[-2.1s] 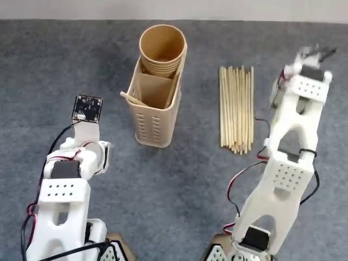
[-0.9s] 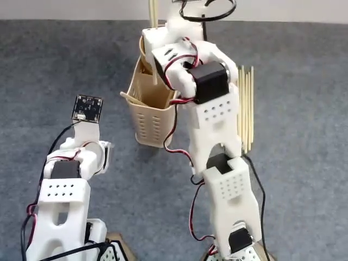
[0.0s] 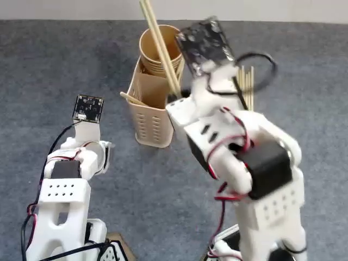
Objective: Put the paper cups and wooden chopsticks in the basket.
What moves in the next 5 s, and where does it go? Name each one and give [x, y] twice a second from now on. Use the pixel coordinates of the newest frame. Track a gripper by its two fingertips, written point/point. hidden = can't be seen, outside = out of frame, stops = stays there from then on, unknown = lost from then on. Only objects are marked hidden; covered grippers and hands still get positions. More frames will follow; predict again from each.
wooden chopstick: [165, 63] [149, 42] [152, 48] [148, 72] [145, 87] stops
wooden chopstick: [170, 61] [153, 42] [156, 48] [151, 72] [148, 86] stops
wooden chopstick: [252, 105] [252, 105] [252, 105] hidden hidden [251, 101] [248, 76] [244, 51] [200, 27] [169, 40] [154, 61]
right gripper: [171, 94]/[181, 89] [144, 42]/[155, 39] [148, 52]/[161, 49] [210, 79]/[223, 78] [248, 102]/[261, 102] [248, 112]/[259, 112] [243, 90]/[252, 90] [239, 69]/[246, 69] [194, 39]/[204, 39] [165, 60]/[174, 59] [155, 84]/[162, 83]

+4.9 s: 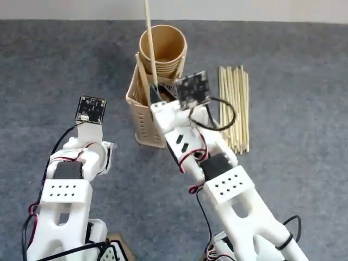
wooden chopstick: [152, 54] [161, 89] [180, 99] [198, 104] [216, 97] [255, 108] [257, 109] [258, 109] hidden hidden hidden
right gripper: [152, 85]/[159, 84] [164, 81]/[171, 80] [185, 99]/[190, 98] [204, 117]/[209, 115] [220, 122]/[225, 121] [242, 116]/[248, 116] [246, 107]/[257, 107] [245, 106]/[254, 106] [241, 105]/[249, 104] [243, 108]/[251, 107] [247, 109]/[256, 108]

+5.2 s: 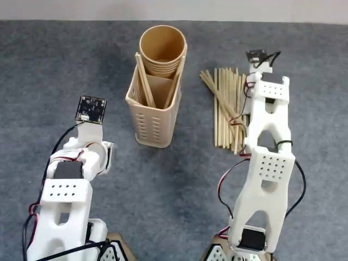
wooden chopstick: hidden hidden hidden [260, 111] [260, 109] [259, 109] [258, 108] [258, 108] [260, 109] [257, 108] [221, 73]
wooden chopstick: hidden hidden hidden hidden hidden hidden hidden [263, 111] [263, 111] [260, 110] [224, 74]
right gripper: [247, 110]/[256, 109] [251, 110]/[260, 108] [255, 110]/[264, 108] [258, 110]/[264, 108] [260, 106]/[267, 104] [262, 110]/[270, 107] [264, 115]/[272, 111] [254, 115]/[263, 111] [262, 113]/[269, 110] [256, 112]/[262, 109] [218, 73]/[226, 71]

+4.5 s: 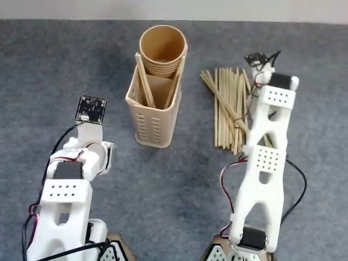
wooden chopstick: [257, 108] [221, 73] [185, 38] [169, 29] [165, 38] [159, 53] [147, 78] [143, 88] stops
wooden chopstick: [260, 110] [224, 74] [187, 39] [171, 29] [167, 38] [167, 53] [170, 80] [172, 90] stops
right gripper: [256, 112]/[262, 109] [218, 73]/[226, 71] [181, 35]/[189, 34] [163, 26]/[173, 25] [160, 38]/[170, 35] [160, 49]/[173, 44] [167, 60]/[186, 51] [208, 97]/[223, 90] [228, 120]/[239, 115] [228, 119]/[237, 116] [233, 117]/[239, 115]

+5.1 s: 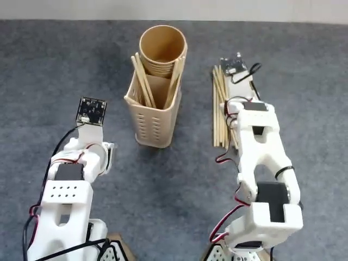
beige plastic basket: [156, 100] [156, 100] [156, 100] [156, 100] [156, 100] [156, 100] [156, 100] [156, 100] [156, 100] [162, 100] [163, 100]
stack of paper cups: [163, 51] [163, 51] [163, 51] [163, 51] [163, 51] [163, 51] [163, 51] [163, 51] [163, 51] [173, 52] [174, 52]
wooden chopstick: [145, 87] [145, 87] [145, 87] [145, 87] [145, 87] [145, 87] [145, 87] [145, 87] [145, 87] [152, 87] [154, 87]
wooden chopstick: [148, 86] [148, 86] [148, 86] [148, 86] [148, 86] [148, 86] [148, 86] [148, 86] [148, 86] [155, 86] [156, 86]
wooden chopstick: [143, 88] [143, 88] [143, 88] [143, 88] [143, 88] [143, 88] [143, 88] [143, 88] [143, 88] [151, 88] [154, 88]
wooden chopstick: hidden [243, 104] [246, 94] [247, 92] [250, 103] [252, 103] [252, 92] [245, 36] [191, 32] [167, 63] [162, 88]
pair of wooden chopsticks: [235, 108] [238, 106] [241, 105] stops
right gripper: [234, 116]/[240, 115] [242, 118]/[251, 116] [249, 109]/[254, 108] [250, 108]/[255, 106] [248, 120]/[257, 116] [252, 116]/[260, 112] [255, 101]/[259, 99] [243, 46]/[249, 46] [186, 32]/[196, 31] [164, 54]/[178, 52] [181, 73]/[200, 69]

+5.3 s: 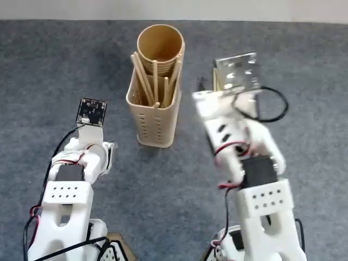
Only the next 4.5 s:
wooden chopstick: [156, 90] [170, 91] stops
pair of wooden chopsticks: hidden [241, 105] [245, 104] [248, 104] [251, 64] [238, 59] [244, 61] [194, 47] [167, 45] [174, 61]
right gripper: [202, 78]/[224, 73] [241, 121]/[253, 118] [245, 117]/[254, 115] [249, 114]/[254, 113] [249, 81]/[254, 80] [236, 73]/[243, 72] [243, 78]/[249, 77] [190, 51]/[199, 49] [161, 44]/[172, 41] [167, 68]/[181, 63]

